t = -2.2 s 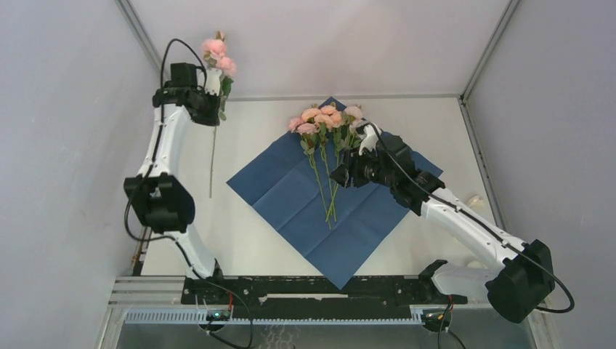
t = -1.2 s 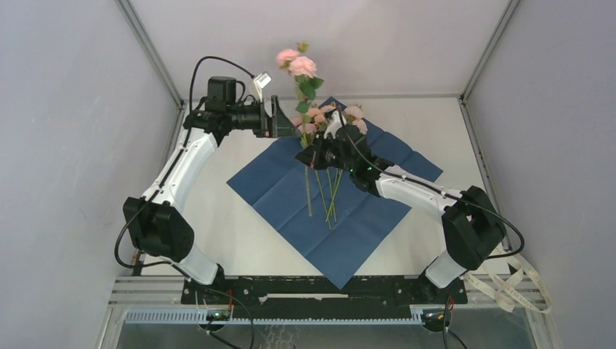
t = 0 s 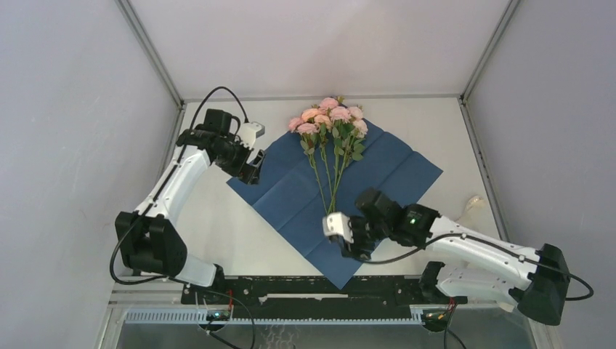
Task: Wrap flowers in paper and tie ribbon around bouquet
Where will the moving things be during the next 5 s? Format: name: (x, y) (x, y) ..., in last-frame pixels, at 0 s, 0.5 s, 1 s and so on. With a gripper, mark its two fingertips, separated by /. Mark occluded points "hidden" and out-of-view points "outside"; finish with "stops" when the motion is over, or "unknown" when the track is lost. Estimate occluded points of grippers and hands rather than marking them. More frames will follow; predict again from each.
robot's left gripper: (239, 170)/(259, 182) (240, 176)/(259, 188) (241, 177)/(259, 189) (241, 177)/(259, 190) (241, 177)/(259, 190) (244, 177)/(262, 191) (289, 204)/(297, 222) (311, 222)/(314, 234) (311, 230)/(311, 230) (308, 226)/(308, 228) (308, 218)/(308, 218)
robot's right gripper: (345, 256)/(342, 236) (359, 279)/(350, 264) (358, 278)/(353, 268) (360, 261)/(352, 245) (366, 264)/(356, 249) (351, 249)/(351, 249) (346, 231)/(346, 231) (343, 222)/(343, 222) (346, 200)/(350, 197) (338, 218)/(338, 218) (352, 228)/(352, 228)

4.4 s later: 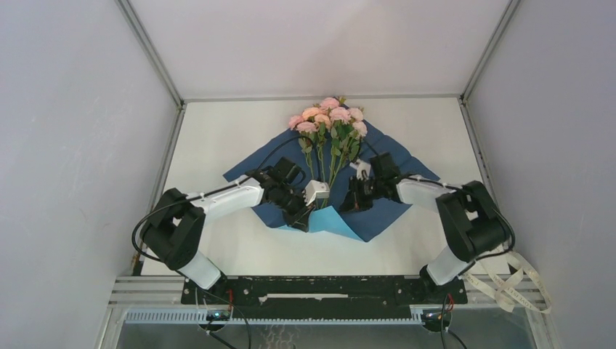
robot's left gripper: (308, 228)/(308, 230) (308, 219)/(308, 219) (308, 219)/(308, 219) (308, 218)/(308, 218) (303, 208)/(305, 212) (289, 199)/(292, 204) (306, 219)/(307, 221) (277, 229)/(278, 230) (273, 228)/(273, 230) (310, 212)/(311, 214) (307, 220)/(309, 222)
robot's right gripper: (339, 212)/(339, 212) (350, 227)/(350, 227) (362, 213)/(368, 214) (344, 210)/(359, 209) (357, 220)/(357, 220) (355, 216)/(355, 216) (355, 212)/(355, 212) (356, 214)/(356, 214) (358, 214)/(358, 214) (357, 211)/(358, 211) (347, 189)/(348, 189)

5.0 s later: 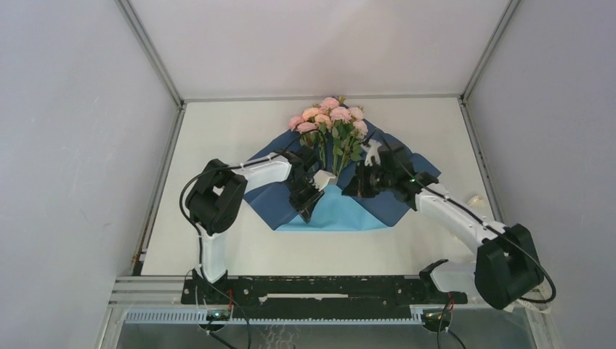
robot's left gripper: (308, 220)/(309, 222) (308, 220)/(309, 222) (307, 220)/(308, 221) (306, 220)/(307, 221) (325, 227)/(326, 229) (315, 232)/(316, 234) (278, 235)/(279, 236) (310, 224)/(310, 225) (306, 226)/(306, 227) (295, 227)/(295, 228) (290, 228)/(290, 228)
robot's right gripper: (344, 193)/(344, 193) (347, 224)/(347, 224) (382, 225)/(382, 225) (350, 218)/(350, 218) (352, 223)/(352, 223) (354, 223)/(354, 223) (356, 224)/(356, 224) stops

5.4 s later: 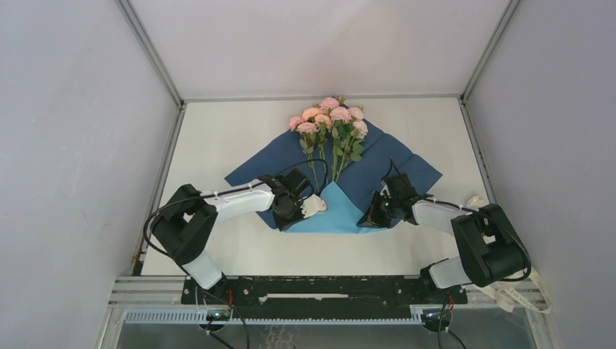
robot's left gripper: (285, 229)/(285, 229) (269, 234)/(269, 234) (303, 216)/(304, 217) (312, 227)/(312, 227) (312, 227)/(313, 227) (312, 226)/(312, 227) (312, 226)/(312, 227) (312, 226)/(312, 227) (312, 226)/(312, 227) (312, 226)/(312, 227) (317, 211)/(319, 214)
robot's right gripper: (359, 224)/(359, 224) (359, 224)/(359, 224) (357, 224)/(357, 224) (352, 225)/(352, 225) (341, 226)/(341, 226) (378, 229)/(378, 229) (374, 231)/(382, 239) (371, 225)/(380, 234) (360, 221)/(371, 232) (367, 223)/(369, 225) (368, 220)/(368, 220)

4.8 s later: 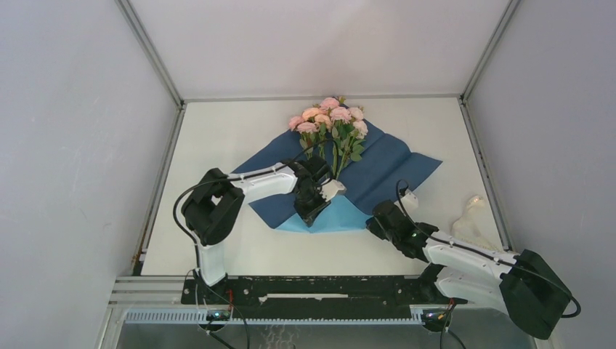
blue wrapping paper: (333, 175) (332, 174) (328, 173) (324, 172) (328, 172) (330, 172) (329, 171) (328, 170) (322, 165) (308, 163) (302, 163)
robot's left gripper: (309, 223)/(311, 225) (326, 208)/(328, 211) (328, 210)/(331, 212) (328, 209)/(330, 212) (327, 207)/(329, 209) (327, 207)/(329, 209) (327, 207)/(329, 209) (326, 206)/(329, 208) (322, 196)/(325, 199) (315, 191)/(321, 195) (312, 148)/(325, 155)
robot's right gripper: (368, 222)/(368, 222) (368, 220)/(368, 220) (355, 221)/(365, 226) (357, 213)/(357, 213) (351, 209)/(360, 210) (342, 214)/(356, 219) (350, 212)/(364, 222) (361, 217)/(361, 217) (353, 209)/(353, 209) (334, 211)/(334, 211) (334, 213)/(334, 213)

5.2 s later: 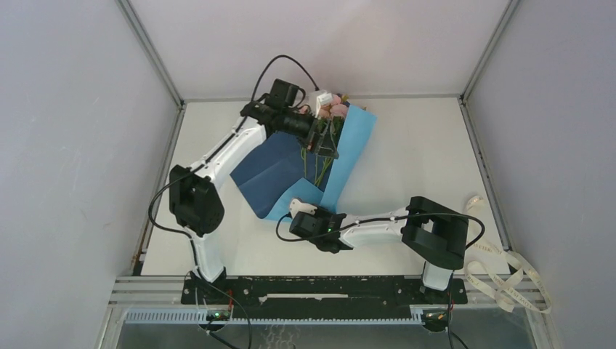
blue wrapping paper: (301, 163) (303, 163) (302, 163) (302, 163) (301, 163) (296, 164) (293, 167) (293, 168) stops
robot's left gripper: (326, 146)/(338, 156) (326, 152)/(343, 161) (296, 165)/(310, 172) (336, 155)/(349, 165) (341, 164)/(341, 164) (308, 169)/(308, 169) (300, 180)/(300, 180) (299, 182)/(299, 182) (299, 184)/(299, 184) stops
robot's right gripper: (334, 214)/(334, 214) (334, 214)/(334, 214) (334, 214)/(334, 214) (334, 214)/(334, 214) (334, 214)/(334, 214) (333, 215)/(335, 211) (327, 221)/(334, 208) (321, 203)/(324, 200) (321, 225)/(321, 225) (332, 211)/(332, 211) (329, 211)/(329, 211)

